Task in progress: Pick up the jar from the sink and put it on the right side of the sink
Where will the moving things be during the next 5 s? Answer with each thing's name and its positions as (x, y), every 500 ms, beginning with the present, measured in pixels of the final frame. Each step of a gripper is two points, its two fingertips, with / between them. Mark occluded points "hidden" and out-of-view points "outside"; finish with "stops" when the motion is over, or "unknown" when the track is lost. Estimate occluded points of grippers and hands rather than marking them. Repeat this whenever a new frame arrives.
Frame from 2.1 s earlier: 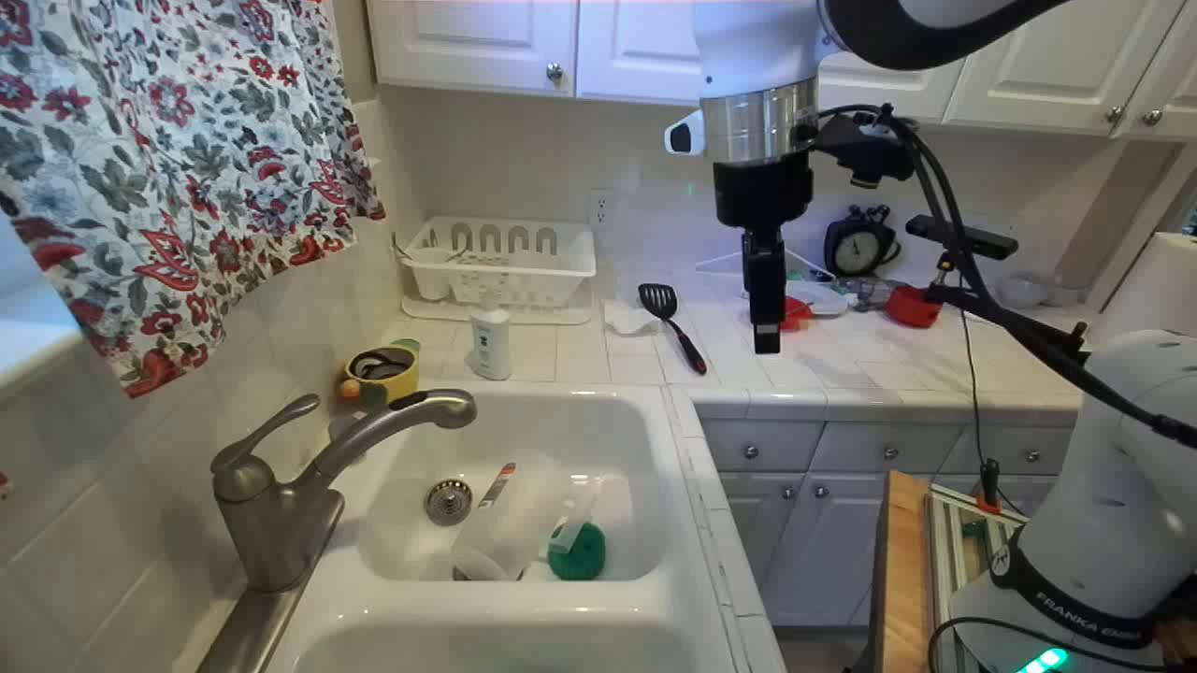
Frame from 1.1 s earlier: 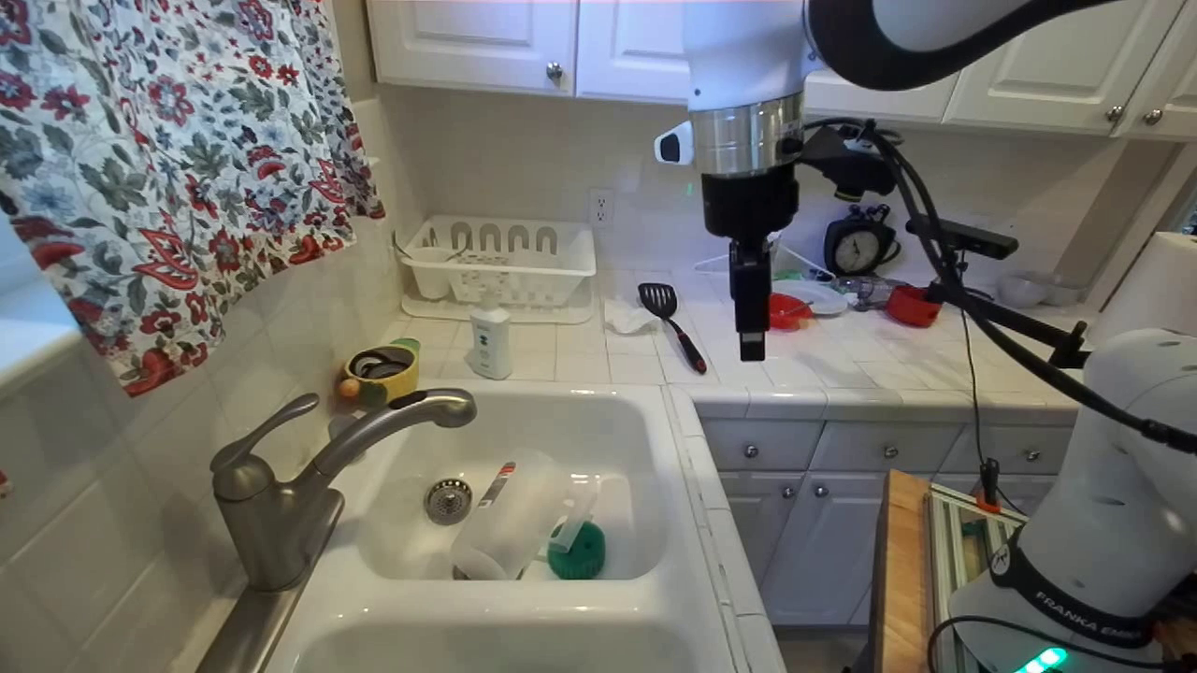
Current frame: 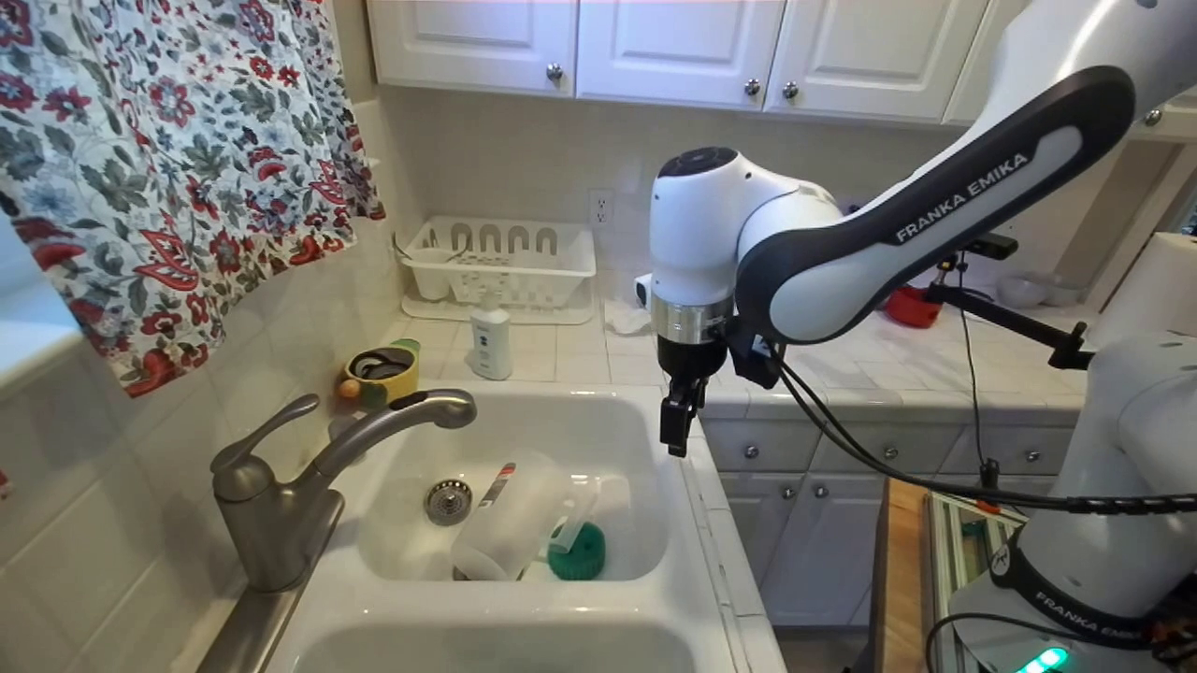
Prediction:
gripper: (694, 405)/(676, 450) (703, 409)/(681, 453) (703, 409)/(681, 453) (693, 417)/(674, 458) (648, 407)/(629, 444) (628, 420)/(610, 458) (626, 419)/(608, 457) (598, 441)/(582, 478) (582, 467)/(564, 505) (581, 484)/(561, 522) (579, 485)/(560, 523)

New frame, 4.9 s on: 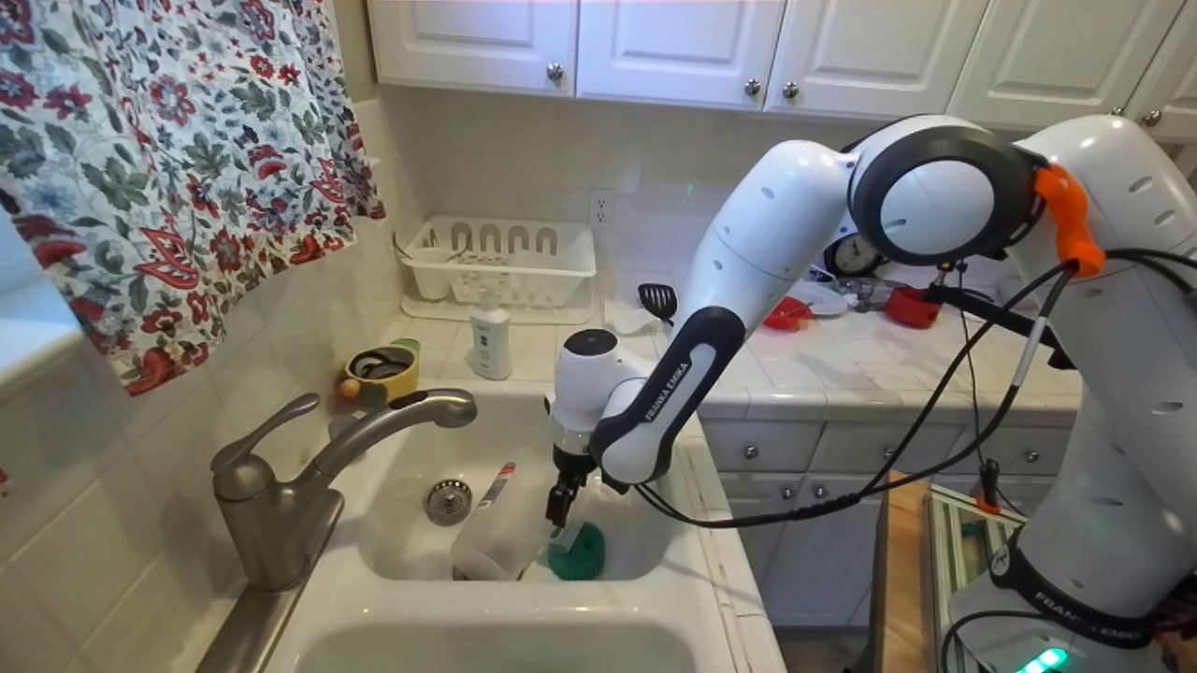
translucent plastic jar with handle: (522, 516) (522, 516) (522, 516) (522, 516) (522, 516) (521, 516) (518, 518) (514, 521) (505, 524) (495, 525) (489, 525)
gripper: (579, 485)/(560, 523) (579, 485)/(560, 523) (579, 485)/(560, 523) (579, 485)/(560, 523) (583, 483)/(564, 520) (586, 482)/(567, 518) (585, 476)/(566, 511) (579, 483)/(568, 503) (575, 490)/(573, 494) (575, 488)/(566, 506) (572, 491)/(560, 512)

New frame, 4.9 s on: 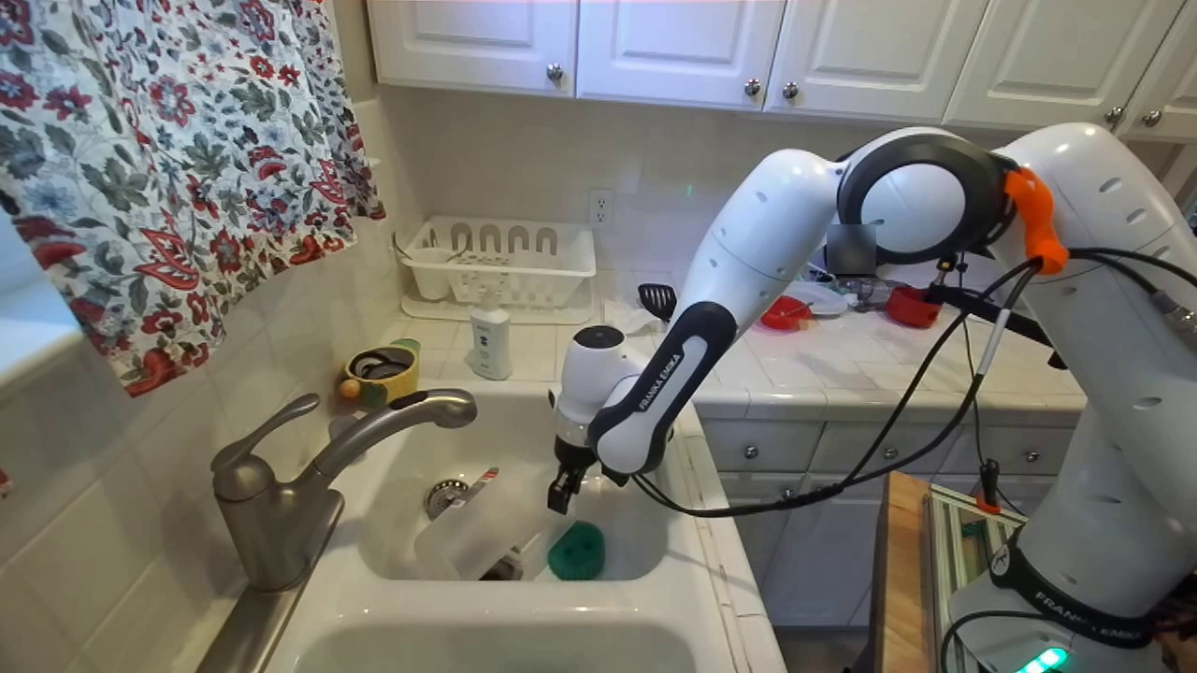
gripper: (573, 491)/(561, 512) (572, 485)/(553, 509) (570, 488)/(547, 511) (565, 499)/(541, 522) (567, 504)/(543, 528) (561, 506)/(538, 528) (559, 498)/(536, 519) (559, 501)/(538, 521) (560, 508)/(538, 528) (555, 518)/(543, 530) (561, 508)/(550, 518)

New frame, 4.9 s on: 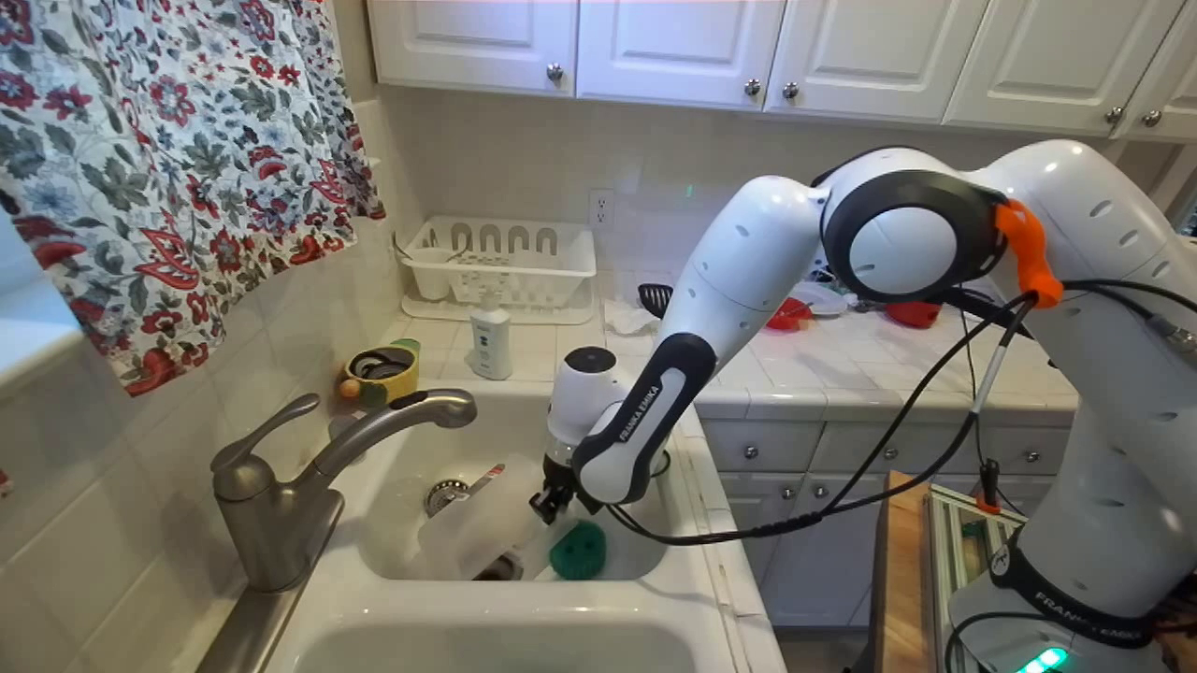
translucent plastic jar with handle: (490, 522) (498, 498) (515, 475) (535, 451) (568, 410) (604, 365) (624, 329) (630, 316) stops
gripper: (559, 511)/(549, 521) (562, 484)/(551, 495) (582, 460)/(572, 472) (603, 418)/(594, 434) (640, 367)/(633, 385) (673, 313)/(668, 331) (682, 277)/(678, 294) (689, 265)/(685, 281) (690, 269)/(686, 284) (687, 280)/(683, 294) (688, 279)/(681, 301)

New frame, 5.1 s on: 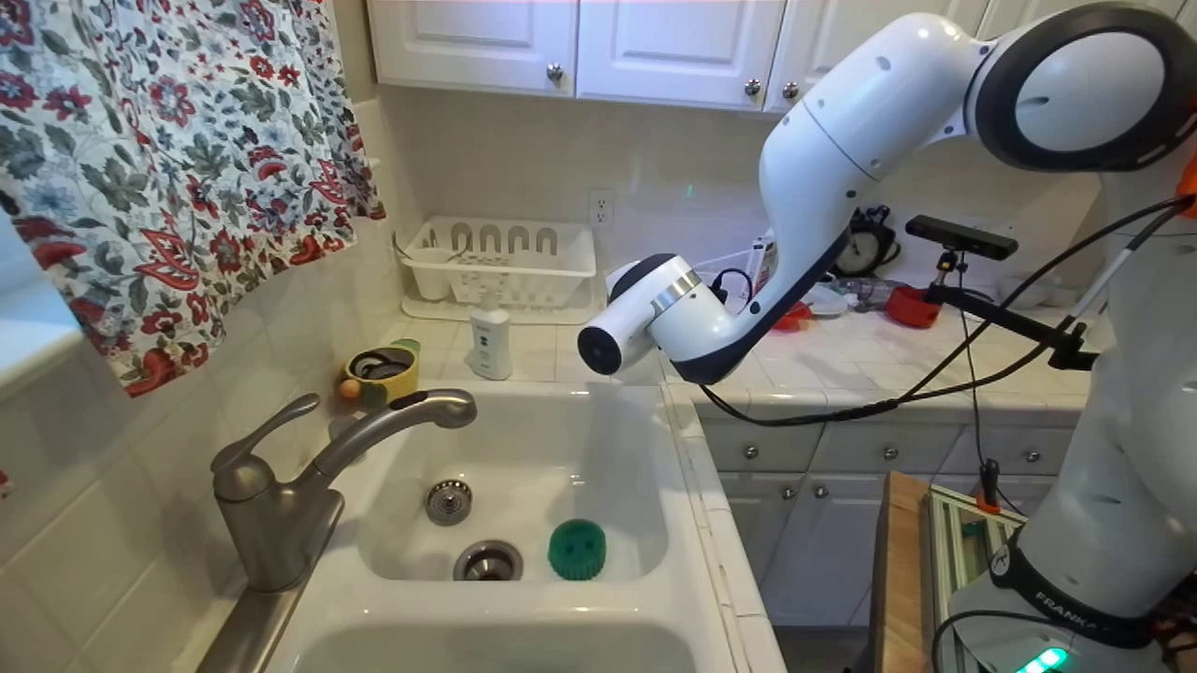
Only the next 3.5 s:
gripper: (688, 277)/(679, 303) (679, 274)/(666, 317) (674, 273)/(659, 316) (668, 270)/(652, 313) (661, 276)/(639, 318) (678, 258)/(641, 296) (724, 266)/(678, 297) (733, 276)/(687, 303)

